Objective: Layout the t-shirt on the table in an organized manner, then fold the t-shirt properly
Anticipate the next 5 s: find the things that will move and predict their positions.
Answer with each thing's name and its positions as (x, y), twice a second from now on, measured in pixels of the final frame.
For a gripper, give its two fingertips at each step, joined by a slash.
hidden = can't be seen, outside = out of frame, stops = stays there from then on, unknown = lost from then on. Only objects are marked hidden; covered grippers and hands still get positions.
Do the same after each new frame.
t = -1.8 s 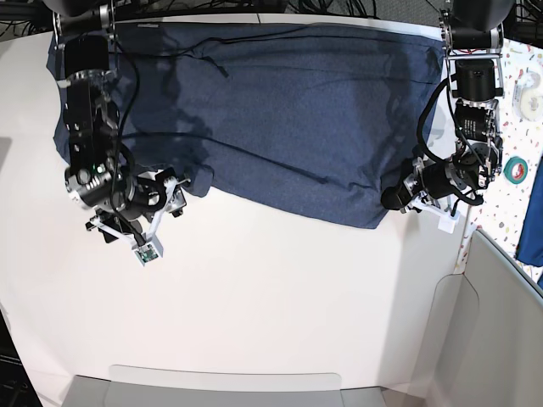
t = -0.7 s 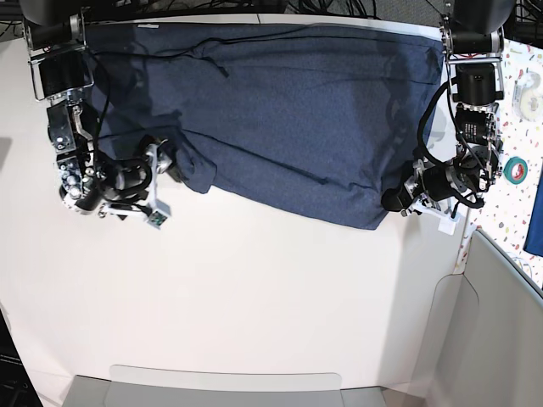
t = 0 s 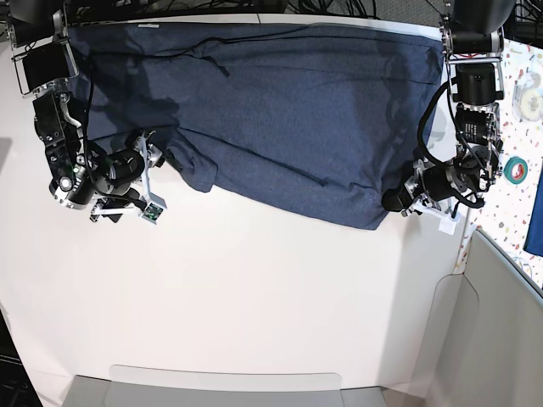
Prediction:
navy blue t-shirt: (263, 112) (263, 112) (263, 112) (263, 113) (263, 114) (263, 114) (263, 115) (263, 117) (255, 122) stops
robot's right gripper: (156, 156)/(135, 184) (150, 139)/(129, 165) (153, 161)/(129, 186) (165, 152)/(144, 178) (163, 153)/(162, 153) (164, 150)/(153, 165) (162, 151)/(149, 167) (162, 153)/(161, 154) (101, 171)/(101, 171) (107, 179)/(106, 179) (145, 183)/(122, 193)

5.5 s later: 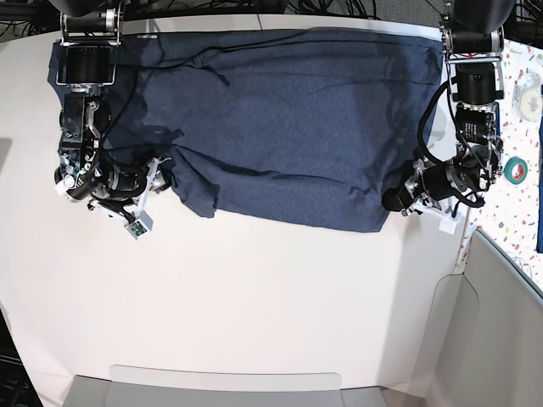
navy blue t-shirt: (255, 122) (255, 127) (253, 132) (252, 135) (252, 135) (250, 135) (247, 135) stops
robot's right gripper: (166, 175)/(143, 187) (148, 197)/(147, 197) (144, 226)/(143, 226) (152, 260)/(151, 260) (150, 242)/(149, 242) (161, 250)/(132, 254) (127, 230)/(99, 242) (110, 234)/(84, 253) (122, 214)/(100, 241) (118, 200)/(99, 228) (108, 221)/(86, 246)

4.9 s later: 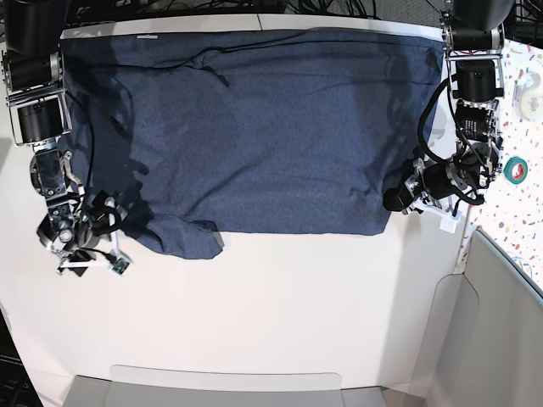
navy blue t-shirt: (244, 135) (246, 135) (247, 135) (250, 136) (252, 134) (251, 122) (249, 110) (248, 101) (248, 97) stops
robot's left gripper: (386, 182)/(386, 183) (386, 182)/(386, 183) (386, 182)/(386, 183) (408, 192)/(408, 193) (412, 193)/(412, 194) (414, 185)/(414, 185) (409, 156)/(408, 156) (419, 136)/(419, 137) (416, 122)/(416, 123) (412, 107)/(412, 108) (413, 107)/(411, 108)
robot's right gripper: (112, 218)/(91, 244) (119, 216)/(100, 235) (114, 224)/(114, 224) (106, 230)/(106, 231) (96, 227)/(96, 227) (71, 189)/(70, 190) (75, 131)/(75, 131) (66, 123)/(65, 123) (72, 111)/(72, 111) (76, 110)/(75, 110) (89, 111)/(67, 116)

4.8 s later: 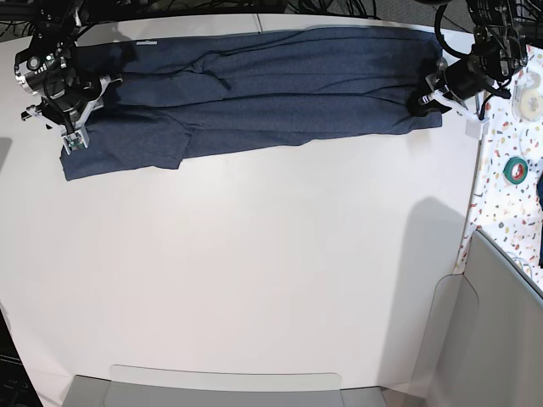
robot's left gripper: (413, 107)/(411, 108) (413, 108)/(411, 109) (413, 107)/(411, 108) (414, 103)/(412, 104) (414, 103)/(412, 104) (414, 103)/(412, 104) (415, 111)/(413, 112) (415, 110)/(413, 111) (413, 109)/(409, 111) (450, 132)/(443, 138) (454, 93)/(447, 103)
robot's right gripper: (96, 108)/(79, 114) (72, 129)/(52, 129) (118, 144)/(101, 140) (112, 146)/(97, 142) (138, 154)/(124, 150) (153, 155)/(153, 155) (184, 124)/(183, 125) (176, 102)/(175, 102) (209, 90)/(192, 106) (193, 116)/(175, 130) (175, 135)/(156, 147)

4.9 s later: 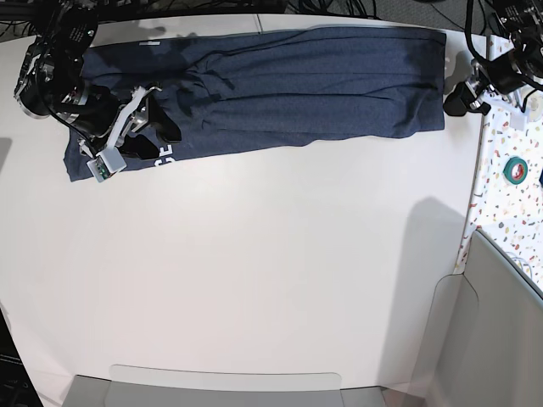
navy blue t-shirt: (249, 94) (249, 94) (249, 94) (249, 94) (248, 93) (243, 93) (219, 96) (195, 99) (193, 99) (188, 100) (187, 100)
robot's left gripper: (455, 101)/(447, 110) (452, 79)/(446, 90) (419, 75)/(414, 86) (419, 75)/(414, 86) (410, 72)/(405, 82) (407, 76)/(406, 77) (342, 93)/(341, 93) (280, 109)/(279, 108) (254, 110)/(253, 109) (243, 118)/(241, 118) (245, 118)/(237, 117)
robot's right gripper: (178, 131)/(159, 144) (165, 141)/(146, 153) (168, 141)/(148, 153) (167, 138)/(150, 147) (167, 141)/(149, 150) (141, 149)/(123, 156) (73, 127)/(54, 126) (62, 115)/(43, 113) (59, 109)/(41, 107) (64, 109)/(46, 107) (67, 109)/(48, 107)

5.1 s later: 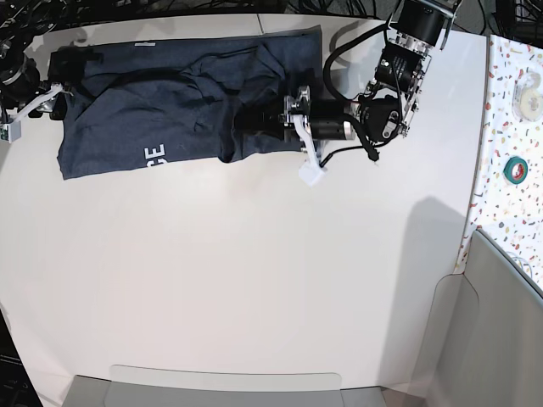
navy blue t-shirt: (187, 100) (185, 100) (188, 100) (188, 100) (188, 100) (189, 100) (193, 100) (201, 101) (237, 105) (253, 107) (267, 109)
robot's left gripper: (245, 120)/(236, 120) (210, 101)/(201, 94) (222, 120)/(215, 114) (268, 151)/(260, 147) (275, 142)/(267, 137) (276, 142)/(267, 137) (321, 183)/(313, 181) (367, 103)/(358, 103) (356, 102)/(347, 100) (334, 109)/(325, 108) (330, 118)/(320, 117)
robot's right gripper: (67, 109)/(48, 107) (75, 107)/(58, 103) (78, 104)/(61, 100) (66, 133)/(41, 131) (76, 126)/(61, 118) (101, 133)/(85, 126) (96, 120)/(95, 120) (100, 128)/(98, 128) (197, 142)/(196, 143) (279, 132)/(278, 134) (302, 129)/(300, 131)

